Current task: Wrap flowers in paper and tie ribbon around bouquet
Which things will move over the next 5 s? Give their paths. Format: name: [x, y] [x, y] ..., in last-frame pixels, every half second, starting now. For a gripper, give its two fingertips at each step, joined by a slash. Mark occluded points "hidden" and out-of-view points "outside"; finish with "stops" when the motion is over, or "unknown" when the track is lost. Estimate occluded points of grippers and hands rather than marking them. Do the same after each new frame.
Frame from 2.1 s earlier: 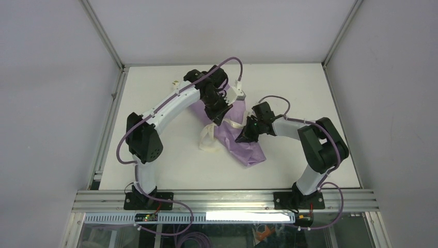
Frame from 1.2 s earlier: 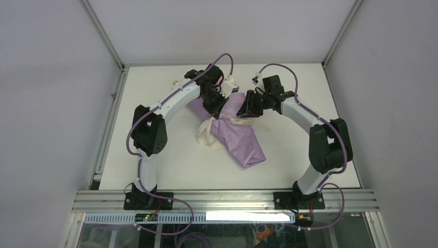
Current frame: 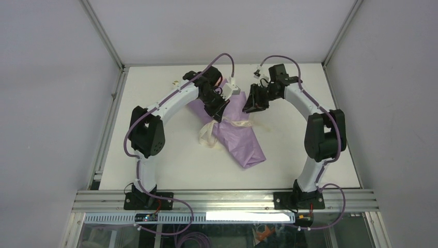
robot's left gripper: [221, 122]/[221, 122] [220, 121]/[220, 121] [220, 121]/[220, 121] [221, 118]/[222, 118] [221, 116]/[221, 117] [221, 116]/[221, 117] [221, 116]/[221, 116] [221, 116]/[221, 117] [221, 118]/[221, 118] [219, 114]/[222, 117] [195, 116]/[199, 124]
robot's right gripper: [243, 111]/[246, 112] [242, 119]/[245, 115] [244, 122]/[244, 122] [221, 115]/[221, 115] [227, 133]/[229, 133] [247, 112]/[251, 113] [224, 129]/[230, 127] [227, 123]/[236, 120] [226, 122]/[234, 118] [226, 121]/[226, 121] [229, 121]/[229, 121]

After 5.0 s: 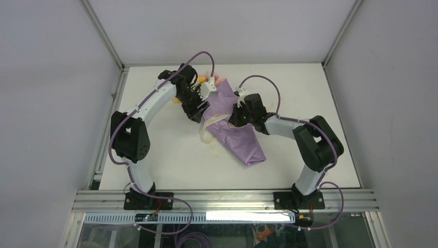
cream ribbon: [219, 123] [219, 124] [220, 124] [220, 124] [220, 124] [220, 123] [223, 122] [227, 120] [223, 120] [210, 121] [209, 123]
robot's left gripper: [197, 115]/[200, 122] [200, 120]/[202, 130] [202, 124]/[204, 132] [206, 124]/[210, 131] [211, 127]/[215, 133] [211, 128]/[211, 128] [201, 119]/[201, 120] [191, 112]/[192, 112] [163, 116]/[163, 116] [173, 115]/[173, 115] [175, 114]/[175, 114]
robot's right gripper: [229, 121]/[229, 121] [229, 121]/[229, 121] [232, 118]/[232, 118] [233, 118]/[233, 118] [235, 118]/[235, 118] [238, 117]/[238, 117] [239, 123]/[239, 123] [252, 128]/[252, 128] [276, 124]/[276, 124] [215, 126]/[215, 126] [209, 150]/[216, 148]

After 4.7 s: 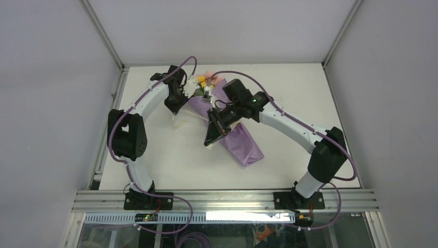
purple-wrapped flower bouquet: [222, 116] [222, 116] [222, 116] [222, 116] [222, 116] [219, 116] [217, 115] [213, 114] [208, 114] [206, 117] [205, 119]
cream ribbon: [206, 122] [211, 123] [216, 123] [216, 123] [216, 123] [222, 124] [227, 124] [230, 125] [227, 127] [221, 134] [220, 134]
robot's left gripper: [175, 114]/[176, 114] [175, 114]/[175, 114] [175, 114]/[175, 114] [175, 114]/[176, 114] [176, 114]/[176, 114] [176, 114]/[176, 115] [174, 116]/[174, 116] [138, 136]/[138, 137] [123, 124]/[123, 124] [121, 134]/[121, 134] [151, 114]/[151, 114]
robot's right gripper: [205, 144]/[206, 144] [217, 144]/[226, 142] [230, 140]/[249, 130] [236, 130]/[244, 133] [236, 127]/[244, 131] [246, 127]/[246, 127] [269, 107]/[269, 107] [362, 120]/[362, 120] [355, 129]/[355, 129] [345, 126]/[345, 126] [276, 78]/[276, 78]

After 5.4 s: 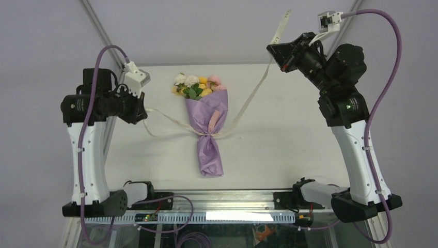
cream ribbon: [222, 128] [223, 134] [217, 136] [211, 138] [204, 138] [204, 138] [209, 141] [210, 141] [213, 141] stops
robot's left gripper: [146, 115]/[147, 115] [129, 140]/[129, 140] [115, 148]/[115, 148] [151, 118]/[151, 119] [161, 133]/[161, 133] [160, 134]/[161, 134] [152, 139]/[163, 153] [178, 134]/[180, 151] [189, 128]/[190, 139] [185, 129]/[186, 144] [194, 120]/[195, 132]
robot's right gripper: [269, 46]/[269, 46] [322, 71]/[322, 71] [343, 109]/[343, 109] [266, 129]/[286, 127] [196, 141]/[201, 124] [181, 134]/[182, 130] [183, 134]/[183, 134] [186, 129]/[186, 129] [184, 125]/[184, 125] [189, 123]/[189, 123] [189, 123]/[189, 123]

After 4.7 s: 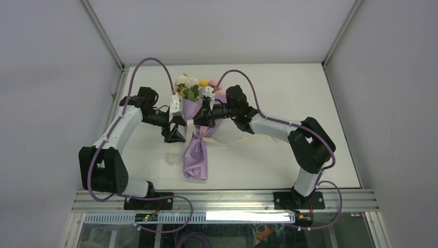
cream ribbon: [216, 141] [216, 142] [216, 142] [217, 143] [217, 143] [216, 142] [203, 136] [197, 133] [194, 133] stops
robot's left gripper: [186, 125]/[186, 140] [196, 123]/[196, 130] [197, 128]/[197, 130] [196, 132]/[196, 132] [195, 133]/[195, 134] [194, 135]/[194, 135] [194, 136]/[194, 137] stops
robot's right gripper: [189, 123]/[189, 123] [189, 122]/[189, 122] [190, 122]/[190, 120] [210, 126]/[217, 111] [257, 114]/[273, 115] [271, 135]/[282, 135] [242, 105]/[242, 105] [167, 95]/[167, 95] [164, 102]/[176, 102] [202, 102]/[211, 97] [205, 137]/[198, 120]

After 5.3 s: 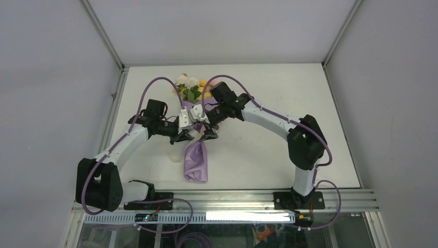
cream ribbon: [190, 135] [188, 135] [188, 135] [186, 134] [188, 135] [190, 136] [190, 138] [191, 141] [191, 143] stops
robot's left gripper: [193, 138]/[193, 138] [192, 135]/[193, 140] [172, 109]/[177, 121] [184, 120]/[186, 125] [176, 134]/[176, 135] [179, 134]/[179, 134] [183, 153]/[183, 154] [202, 150]/[198, 163] [182, 137]/[186, 150] [184, 123]/[188, 128] [186, 126]/[186, 127]
robot's right gripper: [199, 141]/[192, 125] [193, 134]/[193, 134] [191, 131]/[191, 131] [194, 126]/[194, 126] [190, 117]/[190, 117] [189, 120]/[189, 120] [188, 120]/[188, 120] [188, 121]/[188, 121] [189, 123]/[189, 123] [185, 127]/[185, 127] [185, 130]/[185, 130]

